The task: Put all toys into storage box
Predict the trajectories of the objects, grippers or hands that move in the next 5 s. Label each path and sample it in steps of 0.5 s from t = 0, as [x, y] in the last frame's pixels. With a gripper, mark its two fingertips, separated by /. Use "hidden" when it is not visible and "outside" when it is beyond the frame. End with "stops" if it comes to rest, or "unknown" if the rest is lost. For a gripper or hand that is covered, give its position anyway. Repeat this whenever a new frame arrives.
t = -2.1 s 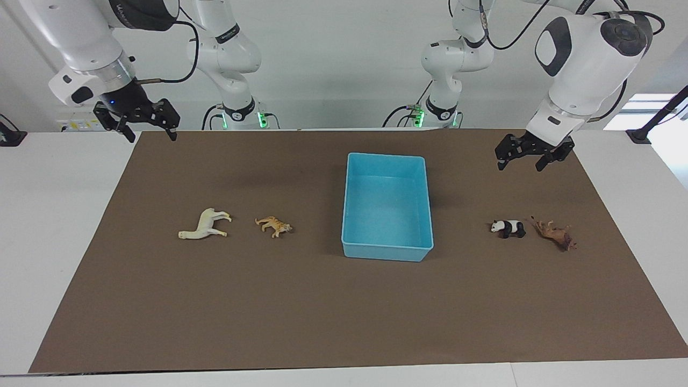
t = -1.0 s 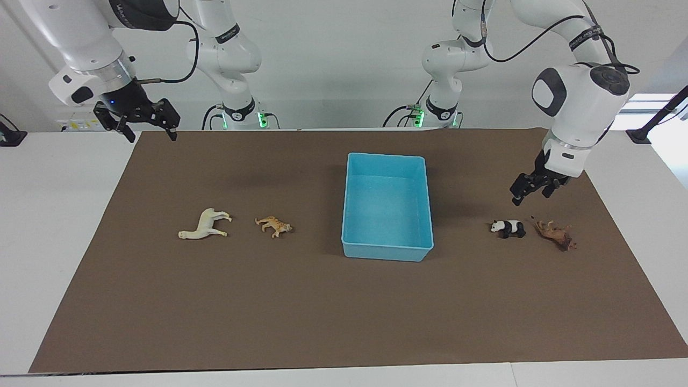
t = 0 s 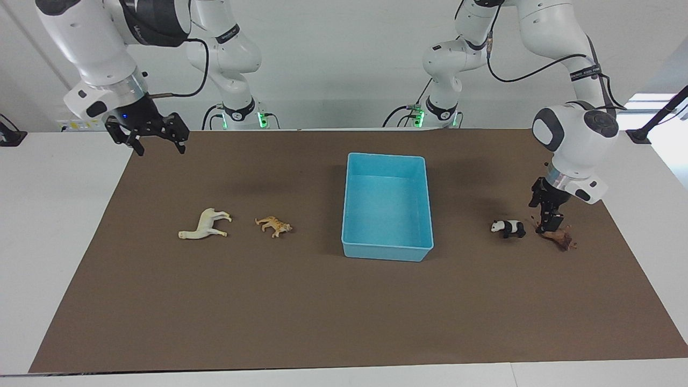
cream toy horse: [205, 225] [205, 225] [205, 225] [205, 225] [205, 225] [205, 225] [205, 225] [208, 227] [206, 226] [205, 221] [286, 206]
toy panda: [509, 228] [509, 228] [509, 228] [510, 226] [495, 217] [427, 198] [391, 191] [397, 220] stops
robot's left gripper: [541, 232]/[533, 207] [523, 239]/[512, 215] [518, 240]/[507, 216] [515, 234]/[511, 225] [513, 225]/[511, 221] [436, 208]/[436, 204] [394, 203]/[397, 192] [426, 196]/[431, 173] [532, 193]/[540, 171] [563, 215]/[576, 197] [571, 224]/[585, 208]
robot's right gripper: [144, 155]/[182, 153] [173, 199]/[207, 197] [180, 205]/[212, 203] [183, 212]/[214, 213] [186, 217]/[216, 219] [193, 218]/[221, 222] [195, 220]/[218, 224] [202, 222]/[213, 224] [201, 223]/[211, 225] [187, 217]/[199, 219] [277, 200]/[289, 203]

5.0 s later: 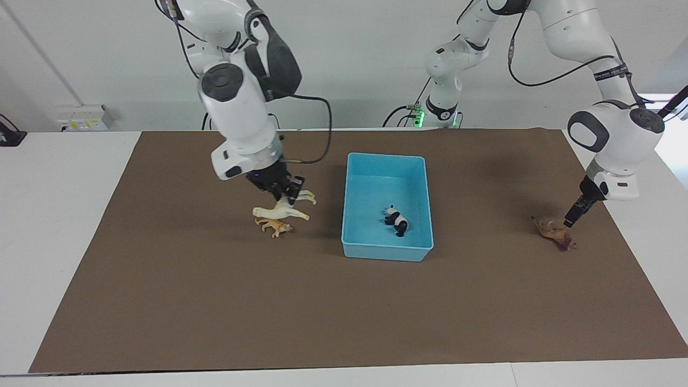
cream toy horse: [284, 206] [324, 196] [380, 186] [371, 203] stops
brown toy lion: [556, 234] [556, 234] [556, 234] [556, 234] [556, 234] [554, 234] [547, 232] [507, 223] [436, 213] [397, 214] [387, 228]
robot's left gripper: [571, 223]/[586, 207] [567, 235]/[579, 219] [563, 240]/[572, 223] [559, 241]/[568, 224] [558, 243]/[566, 226] [558, 243]/[564, 231] [558, 244]/[566, 231] [502, 231]/[511, 216] [417, 221]/[426, 206] [404, 216]/[418, 197] [464, 196]/[482, 176]
robot's right gripper: [270, 201]/[281, 204] [351, 182]/[363, 184] [376, 176]/[391, 178] [333, 174]/[365, 181] [260, 207]/[295, 204] [258, 223]/[287, 207] [255, 237]/[277, 217] [260, 239]/[280, 218] [263, 241]/[283, 221] [263, 241]/[282, 221] [269, 237]/[279, 228]

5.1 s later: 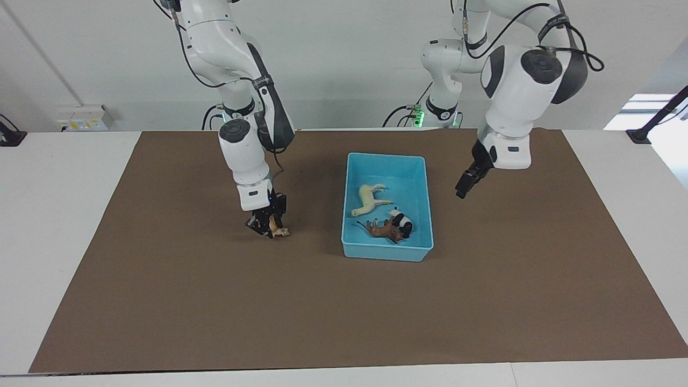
robot's left gripper: [479, 188]/[500, 171] [506, 167]/[537, 160] [502, 152]/[534, 148] [502, 156]/[534, 154] stops
robot's right gripper: [270, 236]/[278, 229] [270, 236]/[277, 228] [273, 232]/[273, 232] [273, 232]/[273, 232] [264, 235]/[282, 221] [260, 233]/[284, 216] [260, 231]/[284, 215] [261, 236]/[283, 219] [263, 239]/[282, 219] [264, 237]/[278, 216] [268, 234]/[274, 226]

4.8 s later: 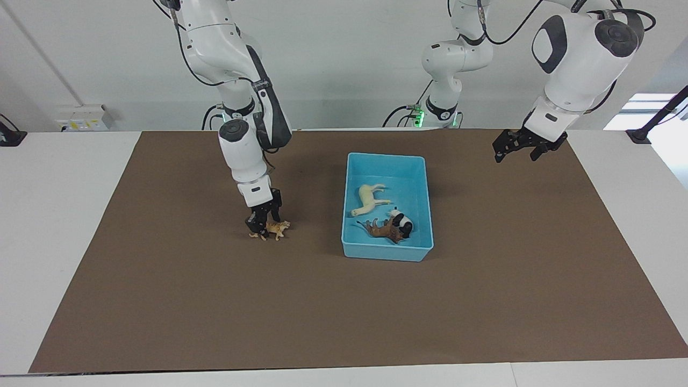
orange toy tiger: [274, 228] [274, 230] [292, 220] [335, 201] [371, 196] [385, 211] stops
robot's right gripper: [265, 237]/[276, 221] [268, 234]/[274, 226] [285, 222]/[295, 217] [347, 192]/[358, 191] [381, 181]/[397, 181] [345, 185]/[378, 184] [256, 187]/[292, 183] [203, 165]/[239, 166] [172, 165]/[209, 164] [163, 164]/[201, 164] [154, 164]/[193, 163]

